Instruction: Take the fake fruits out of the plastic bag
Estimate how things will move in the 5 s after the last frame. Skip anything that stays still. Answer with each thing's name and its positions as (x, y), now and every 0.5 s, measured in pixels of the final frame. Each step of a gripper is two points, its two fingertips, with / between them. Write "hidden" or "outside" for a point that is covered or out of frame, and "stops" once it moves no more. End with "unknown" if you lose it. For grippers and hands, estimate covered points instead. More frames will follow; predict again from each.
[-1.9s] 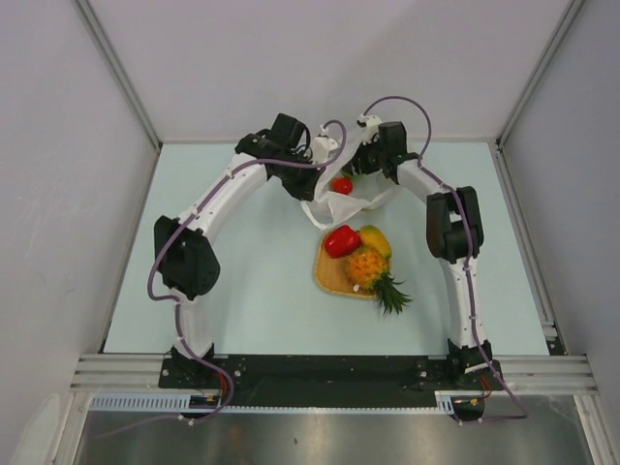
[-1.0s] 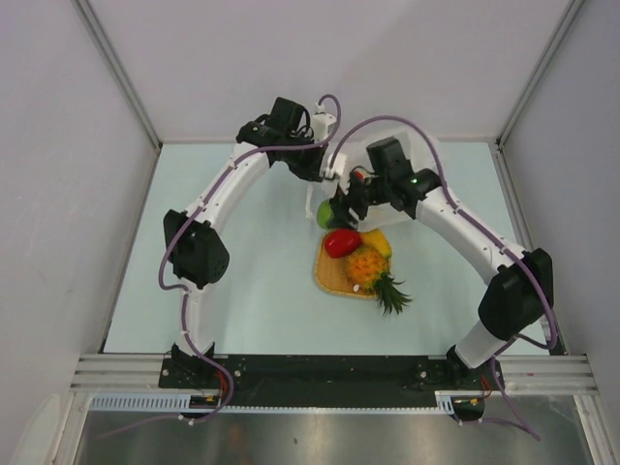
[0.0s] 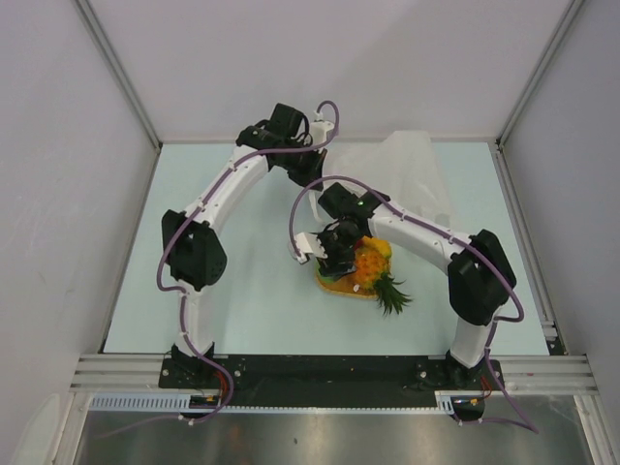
white plastic bag: (387, 182) (387, 182) (387, 182) (387, 182) (387, 182) (388, 182) (389, 182) (392, 188) (394, 197) (386, 193) (374, 179)
red-orange pear: hidden hidden hidden hidden hidden hidden hidden hidden (354, 186) (346, 187) (338, 187)
robot's left gripper: (321, 188)/(321, 188) (321, 188)/(321, 188) (323, 188)/(323, 188) (323, 189)/(323, 189) (324, 189)/(324, 189) (326, 190)/(326, 190) (326, 191)/(326, 191) (332, 181)/(332, 181) (332, 189)/(332, 189) (332, 188)/(332, 188) (332, 197)/(332, 197)
robot's right gripper: (333, 278)/(323, 258) (335, 282)/(325, 262) (338, 285)/(327, 265) (340, 288)/(327, 261) (328, 281)/(321, 254) (330, 279)/(326, 263) (329, 283)/(323, 258) (323, 232)/(332, 208) (366, 186)/(375, 181) (362, 192)/(373, 187) (380, 170)/(397, 164)

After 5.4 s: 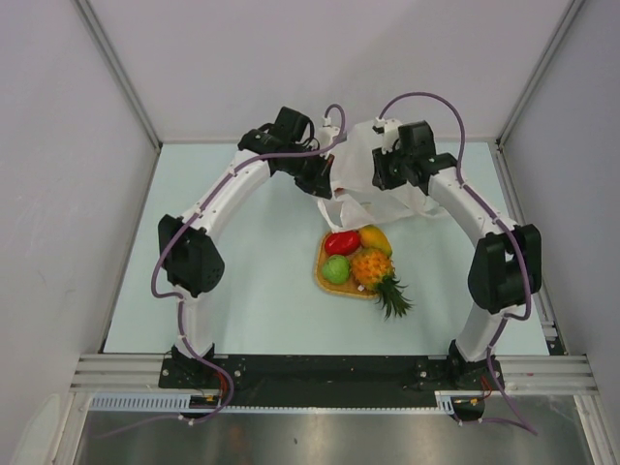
white plastic bag: (378, 179) (371, 182) (358, 180) (324, 175) (329, 181) (369, 180) (385, 177) (387, 176) stops
red-orange pear: (338, 188) (338, 190) hidden hidden hidden hidden (385, 196) (391, 193) (395, 190) (391, 191) (387, 182)
robot's left gripper: (331, 197)/(331, 197) (330, 197)/(330, 197) (325, 212)/(325, 212) (342, 211)/(342, 211) (359, 166)/(359, 166) (346, 191)/(346, 191) (332, 214)/(332, 214) (332, 209)/(332, 209) (337, 198)/(337, 198) stops
robot's right gripper: (374, 182)/(379, 180) (353, 199)/(362, 198) (331, 192)/(349, 194) (312, 177)/(330, 182) (338, 172)/(359, 178) (360, 180)/(385, 182) (351, 197)/(377, 193) (363, 199)/(376, 195) (365, 186)/(389, 174) (380, 198)/(406, 186) (379, 198)/(399, 187)

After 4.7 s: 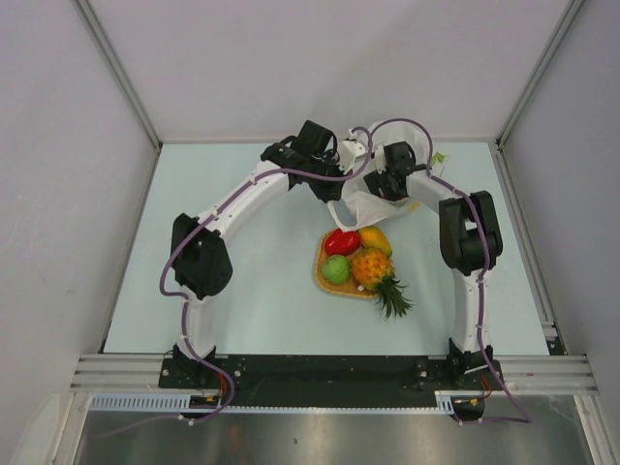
white plastic bag: (387, 176) (392, 180) (402, 199) (372, 188) (345, 167) (339, 160) (339, 160) stops
red-orange pear: (389, 192) (386, 177) (387, 174) (359, 185) (350, 220) (353, 233) (353, 230) (353, 229) (351, 226) (348, 220) (346, 212)
robot's left gripper: (340, 198)/(340, 198) (340, 199)/(340, 199) (340, 194)/(340, 194) (309, 156)/(309, 156) (271, 155)/(271, 155) stops
robot's right gripper: (381, 202)/(403, 190) (374, 185)/(393, 173) (373, 180)/(391, 169) (352, 164)/(368, 145) (342, 242)/(347, 218) (345, 249)/(344, 224) (361, 235)/(350, 212) (365, 244)/(352, 221) (368, 245)/(350, 219) (368, 245)/(349, 219) (362, 236)/(349, 207)

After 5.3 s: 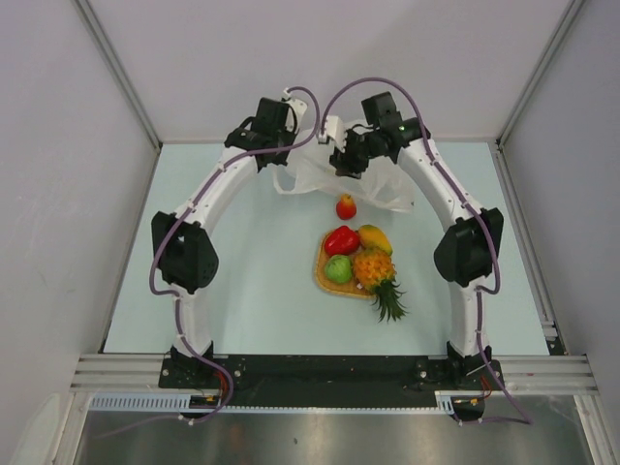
white plastic bag: (347, 170) (360, 161) (355, 162) (358, 160) (358, 160) (362, 162) (362, 158) (368, 157) (377, 158) stops
red-orange pear: (346, 207) (346, 207) (346, 207) (346, 207) (346, 207) (351, 200) (359, 229) (356, 234) (352, 241) (357, 240) (363, 236)
robot's left gripper: (279, 155)/(279, 155) (292, 156)/(292, 156) (294, 161)/(294, 161) (299, 164)/(299, 164) (300, 165)/(300, 165) (300, 165)/(300, 165) (305, 167)/(305, 167) (312, 170)/(312, 170) stops
robot's right gripper: (336, 176)/(338, 159) (327, 230)/(330, 211) (339, 199)/(346, 183) (347, 200)/(352, 190) (349, 197)/(349, 197) (354, 190)/(354, 190) (359, 220)/(359, 220) (359, 221)/(359, 221) (359, 232)/(360, 230) (355, 245)/(364, 219) (360, 211)/(377, 188)

